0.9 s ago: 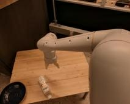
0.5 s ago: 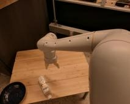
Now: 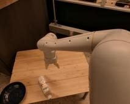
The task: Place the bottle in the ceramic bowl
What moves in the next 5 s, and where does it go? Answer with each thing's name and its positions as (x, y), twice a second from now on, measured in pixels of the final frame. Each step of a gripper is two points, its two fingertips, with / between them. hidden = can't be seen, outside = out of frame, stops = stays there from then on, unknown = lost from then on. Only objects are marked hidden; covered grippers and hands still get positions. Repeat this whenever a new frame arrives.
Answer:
small white labeled bottle: (45, 87) (45, 87) (45, 87) (45, 87) (45, 87) (45, 87) (45, 87) (45, 87) (41, 85) (27, 85) (14, 86)
robot's right gripper: (46, 68)/(59, 67) (46, 68)/(59, 67) (46, 68)/(59, 67) (40, 71)/(53, 67) (35, 76)/(46, 70) (36, 80)/(47, 74) (38, 83)/(48, 77) (39, 85)/(48, 80) (40, 82)/(42, 81) (26, 80)/(27, 79) (8, 83)/(9, 82)

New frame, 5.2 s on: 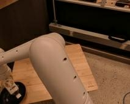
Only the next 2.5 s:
small white labeled bottle: (11, 86) (13, 86) (14, 86) (11, 90) (9, 92) (9, 92)
robot's right gripper: (6, 83)/(8, 81) (3, 88)/(13, 79) (2, 89)/(14, 78) stops

